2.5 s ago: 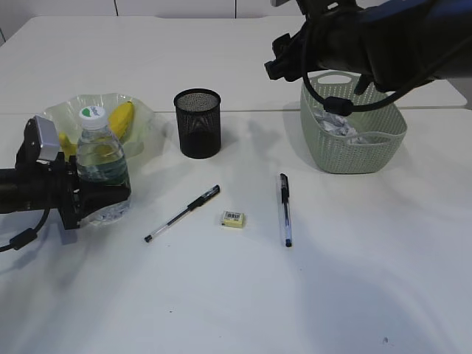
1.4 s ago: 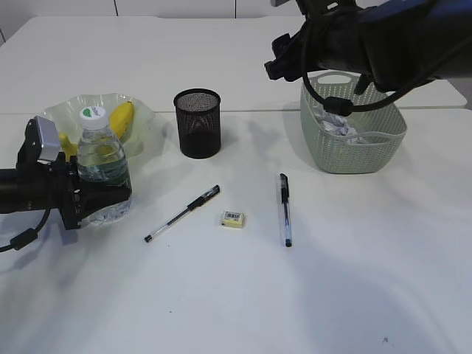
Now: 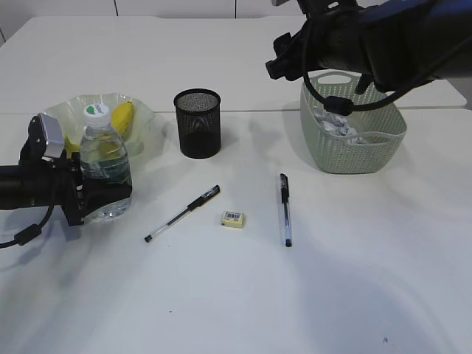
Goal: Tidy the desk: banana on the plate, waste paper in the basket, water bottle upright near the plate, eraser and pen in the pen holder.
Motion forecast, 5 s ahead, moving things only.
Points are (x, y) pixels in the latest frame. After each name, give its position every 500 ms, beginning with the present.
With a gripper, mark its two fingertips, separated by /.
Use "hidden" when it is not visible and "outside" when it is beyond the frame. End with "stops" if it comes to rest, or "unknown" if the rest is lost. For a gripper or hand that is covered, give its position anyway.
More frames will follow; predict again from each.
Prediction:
robot's left gripper: (120, 171)/(128, 187) (120, 170)/(128, 186) (120, 170)/(128, 186) (120, 170)/(128, 187) (121, 166)/(130, 185) (121, 152)/(131, 170) (121, 149)/(132, 167) (121, 148)/(132, 163) (115, 122)/(128, 139) (108, 92)/(122, 110) (97, 68)/(113, 86)
robot's right gripper: (276, 55)/(309, 35) (276, 55)/(310, 34) (276, 55)/(310, 34) (276, 55)/(310, 34) (278, 54)/(311, 32) (280, 53)/(314, 31) (281, 52)/(314, 30) (282, 51)/(317, 29) (283, 51)/(317, 29) (288, 48)/(323, 27) (299, 51)/(337, 36)

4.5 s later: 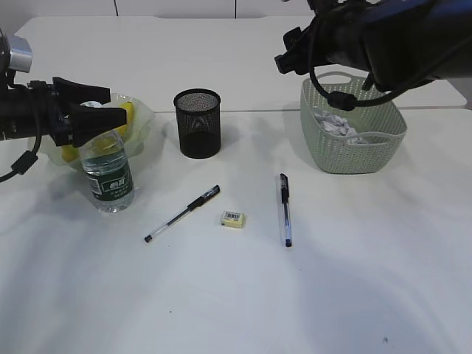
robot's left gripper: (109, 93)/(122, 111) (97, 69)/(113, 87) (61, 37)/(81, 52) outside/(20, 3) outside/(6, 1) outside/(7, 0) outside outside outside/(13, 4) stops
robot's right gripper: (288, 48)/(323, 27) (299, 51)/(336, 35) (308, 66)/(342, 52) (324, 58)/(359, 45) (318, 74)/(346, 62) (279, 122)/(305, 109) (276, 160)/(298, 149) (265, 177)/(279, 165) (267, 177)/(280, 164) (265, 169)/(280, 159) (265, 164)/(281, 157)

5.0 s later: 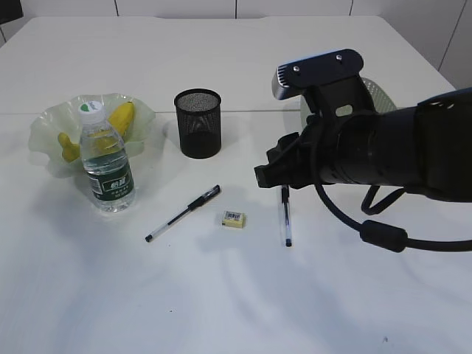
robot's left gripper: outside/(15, 4) outside outside outside outside stops
robot's right gripper: (265, 164)/(281, 157) (265, 165)/(281, 156) (265, 166)/(280, 155) (270, 166)/(284, 153) (272, 166)/(286, 153) (271, 164)/(287, 154) (256, 165)/(273, 158) (240, 168)/(257, 162) (240, 169)/(256, 163) (232, 169)/(249, 166) (232, 167)/(249, 167)

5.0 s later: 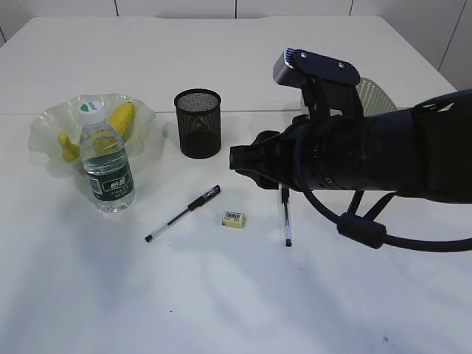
robot's right gripper: (232, 167)/(249, 167) (230, 165)/(247, 170) (228, 166)/(245, 170) (226, 168)/(245, 171) (226, 184)/(253, 184) (229, 210)/(256, 204) (238, 235)/(260, 218) (269, 237)/(282, 213) (275, 233)/(283, 209) (276, 211)/(282, 189) (265, 206)/(269, 185)

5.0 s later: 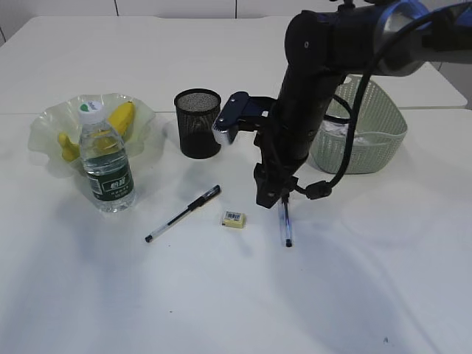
robot's right gripper: (264, 205)/(268, 185) (253, 196)/(257, 177) (239, 204)/(242, 185) (238, 221)/(241, 202) (236, 219)/(239, 200) (238, 222)/(241, 203) (234, 230)/(238, 211) (232, 232)/(237, 214) (231, 233)/(235, 215) (230, 230)/(234, 214) (230, 226)/(233, 216)

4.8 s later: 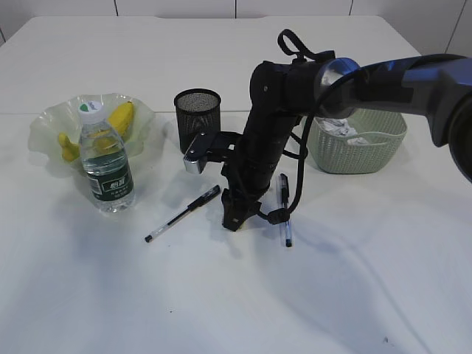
small yellow eraser: (233, 219) (232, 218) (225, 196) (202, 148) (192, 112) (196, 87) (205, 71) hidden hidden hidden hidden
robot's right gripper: (230, 228)/(234, 215) (229, 223)/(231, 215) (220, 199)/(223, 192) (196, 145)/(200, 138) (181, 107)/(186, 101) (200, 86)/(206, 81) (200, 62)/(206, 57) (189, 53)/(195, 49) (187, 59)/(193, 56) (192, 66)/(198, 63) (191, 66)/(198, 62)

